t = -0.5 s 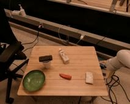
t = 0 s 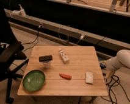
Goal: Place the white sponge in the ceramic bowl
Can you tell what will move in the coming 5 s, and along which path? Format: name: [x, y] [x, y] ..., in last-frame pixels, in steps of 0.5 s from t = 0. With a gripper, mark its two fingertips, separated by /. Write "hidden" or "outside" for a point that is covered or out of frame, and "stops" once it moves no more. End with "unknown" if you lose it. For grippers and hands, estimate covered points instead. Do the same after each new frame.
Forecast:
robot's right gripper: [106, 78]/[101, 64] [106, 78]/[101, 64] [106, 78]/[101, 64] [106, 78]/[101, 64] [106, 78]/[101, 64] [103, 76]/[100, 67] [103, 76]/[100, 68] [104, 77]/[99, 66] [104, 83]/[92, 72] [101, 80]/[94, 75] [102, 82]/[92, 75]

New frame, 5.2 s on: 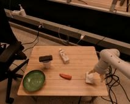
white sponge: [89, 78] [89, 78] [89, 78] [88, 78] [88, 77] [88, 77] [87, 77] [87, 75] [87, 75] [84, 74] [80, 72]
robot's right gripper: [101, 83]/[88, 74] [98, 84]/[85, 75] [95, 84]/[84, 77] [93, 83]/[86, 79] [93, 82]/[86, 78] [92, 82]/[85, 77] [92, 79]/[84, 75] [91, 78]/[86, 76] [88, 78]/[83, 75] [85, 73]/[84, 72] [80, 74]/[79, 73]

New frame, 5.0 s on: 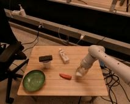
white sponge: [80, 72] [76, 72] [72, 72] [67, 72] [63, 72] [58, 72] [54, 72] [50, 71] [40, 73] [35, 74] [34, 75]
robot's right gripper: [80, 74]/[79, 73] [67, 76]/[66, 75] [62, 75]/[57, 74] [60, 73]/[55, 72] [57, 73]/[52, 72] [55, 74]/[49, 73] [53, 72]/[48, 72] [50, 72]/[49, 72] [39, 74]/[36, 74] [38, 75]/[32, 75] [39, 75]/[30, 76]

